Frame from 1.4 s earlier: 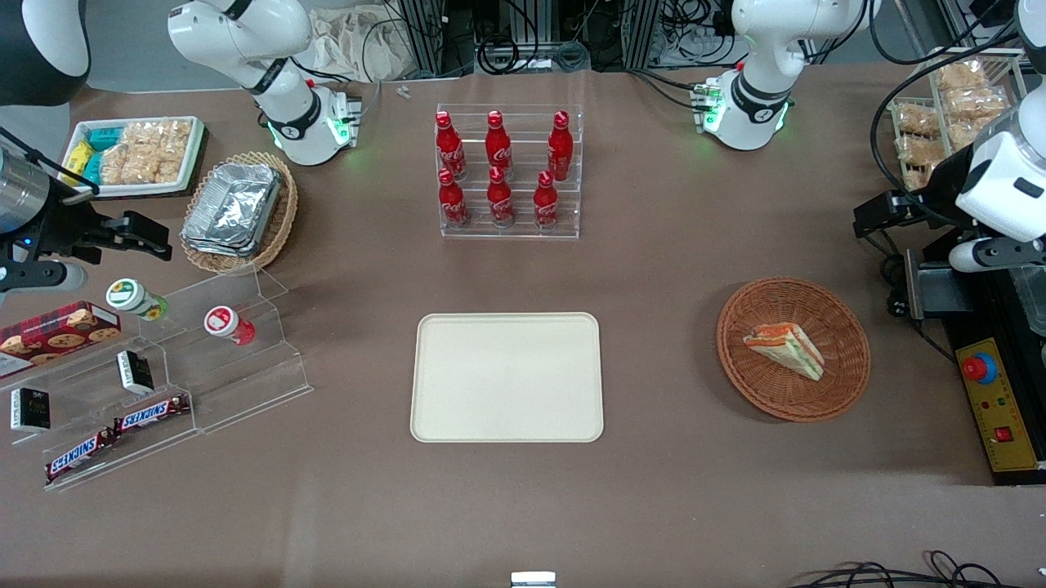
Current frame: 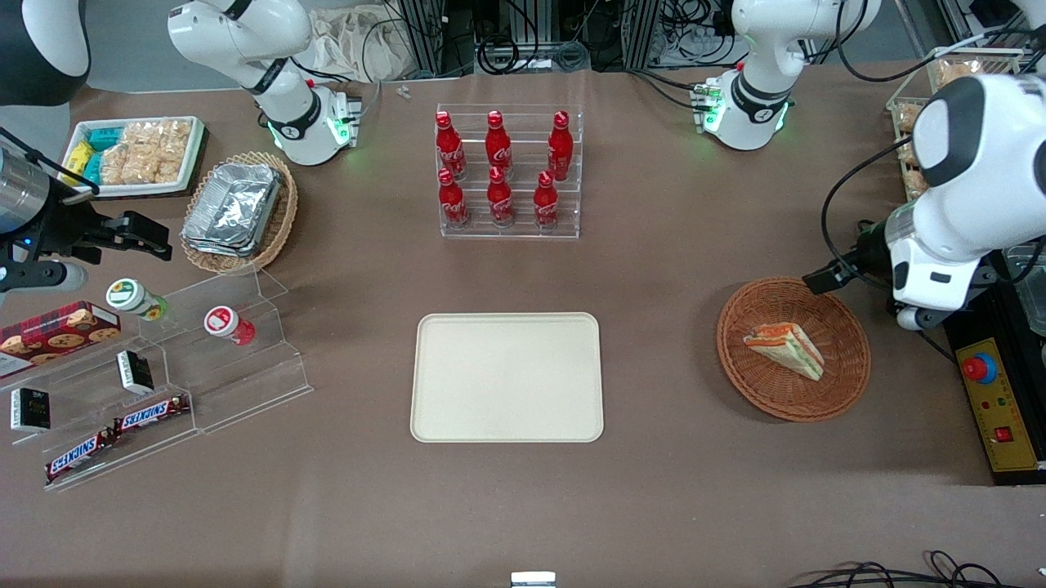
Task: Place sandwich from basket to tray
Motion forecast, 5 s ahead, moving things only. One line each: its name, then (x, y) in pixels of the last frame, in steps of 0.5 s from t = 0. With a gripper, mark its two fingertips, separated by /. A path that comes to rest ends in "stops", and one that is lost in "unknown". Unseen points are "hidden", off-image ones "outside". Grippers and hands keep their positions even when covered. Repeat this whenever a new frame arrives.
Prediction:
wrapped triangular sandwich: (788, 348) (788, 348) (788, 348) (792, 352) (772, 355) (700, 358) (628, 360) (589, 364) (579, 371) stops
right gripper: (896, 319)/(938, 301) (848, 345)/(865, 321) (802, 363)/(815, 340) (798, 365)/(809, 346) (773, 366)/(784, 352) (697, 367)/(711, 359) (620, 369)/(638, 366) (579, 372)/(599, 372) (569, 379)/(592, 379) (629, 367)/(664, 366) (711, 350)/(762, 347)

